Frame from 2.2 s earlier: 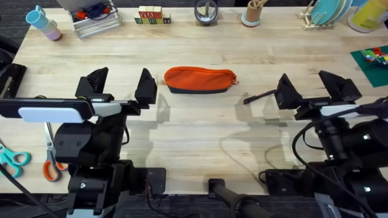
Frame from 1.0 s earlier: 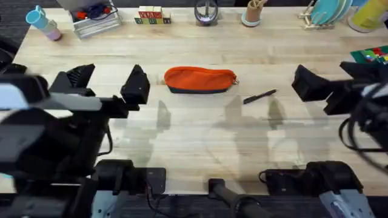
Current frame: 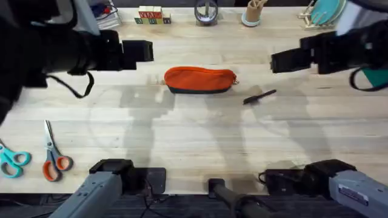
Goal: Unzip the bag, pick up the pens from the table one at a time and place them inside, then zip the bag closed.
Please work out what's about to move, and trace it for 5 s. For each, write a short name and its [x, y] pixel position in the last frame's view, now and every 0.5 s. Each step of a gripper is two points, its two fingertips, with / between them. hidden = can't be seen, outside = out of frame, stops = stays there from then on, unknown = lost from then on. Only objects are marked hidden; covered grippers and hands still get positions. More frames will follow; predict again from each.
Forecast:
robot's left gripper: [106, 53]/[142, 53] [112, 61]/[146, 60] [117, 52]/[150, 62] [137, 41]/[159, 63] [150, 41]/[162, 64] [156, 47]/[164, 70] [161, 53]/[167, 75] [164, 57]/[169, 77] [171, 60]/[175, 79] [171, 59]/[175, 79] [173, 69]/[173, 69]
robot's right gripper: [275, 64]/[308, 58] [269, 68]/[301, 61] stops

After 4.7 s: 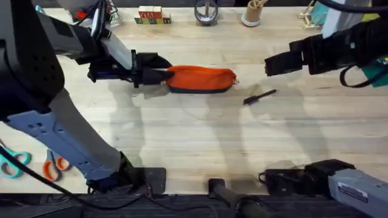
robot's right gripper: [269, 68]/[301, 61] [269, 68]/[301, 62] [269, 69]/[301, 61] [271, 77]/[300, 62] [274, 88]/[302, 72] [277, 83]/[303, 61] [265, 83]/[280, 52] [264, 75]/[274, 47] [256, 76]/[259, 53] [252, 81]/[253, 59] [251, 78]/[253, 55]

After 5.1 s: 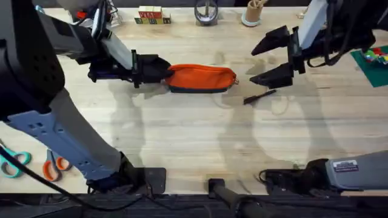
robot's right gripper: [251, 77]/[253, 53] [251, 77]/[253, 54] [251, 76]/[253, 52] [251, 75]/[253, 52] [247, 80]/[248, 60] [247, 80]/[247, 58] [242, 84]/[240, 64] [232, 88]/[229, 69] [232, 87]/[230, 73] [232, 83]/[231, 73] [235, 80]/[234, 71]

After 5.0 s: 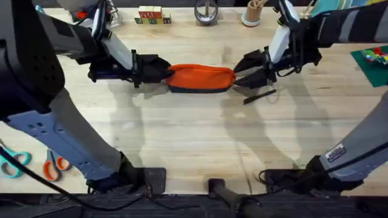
robot's right gripper: [235, 80]/[234, 71] [234, 79]/[233, 74] [233, 77]/[233, 77] [234, 72]/[234, 72] [236, 68]/[236, 68] [234, 64]/[234, 64] [226, 66]/[226, 66] [216, 70]/[216, 70] [205, 69]/[205, 69] [190, 72]/[190, 72] [180, 68]/[180, 68]

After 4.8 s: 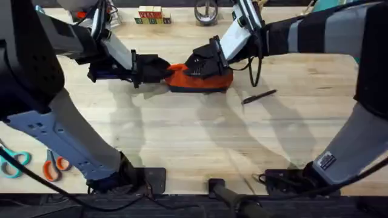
robot's left gripper: [173, 69]/[173, 69] [173, 69]/[173, 69] [173, 69]/[173, 69] [173, 69]/[173, 69] [173, 69]/[173, 69] [173, 69]/[173, 69] [173, 69]/[173, 69] [173, 69]/[173, 69] [173, 69]/[173, 69] [173, 69]/[173, 69] [171, 59]/[175, 79]
robot's right gripper: [184, 71]/[184, 71] [175, 69]/[175, 69] [175, 70]/[175, 69] [178, 84]/[170, 56] [177, 83]/[171, 57] [188, 67]/[186, 42] [211, 42]/[213, 22] [232, 52]/[238, 42] [249, 77]/[259, 63] [254, 81]/[266, 66] [254, 81]/[266, 66]

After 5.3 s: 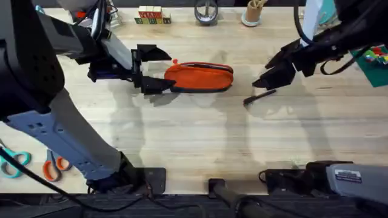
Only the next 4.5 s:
robot's left gripper: [171, 59]/[175, 79] [167, 55]/[170, 73] [159, 41]/[159, 59] [155, 44]/[158, 54] [149, 47]/[155, 54] [146, 41]/[159, 58] [156, 61]/[175, 76] [151, 76]/[171, 91] stops
robot's right gripper: [254, 81]/[266, 66] [254, 81]/[266, 66] [254, 81]/[266, 66] [254, 81]/[266, 66] [254, 81]/[266, 66] [254, 81]/[266, 66] [254, 81]/[266, 66] [254, 81]/[266, 66] [253, 75]/[266, 58] [252, 67]/[265, 50]

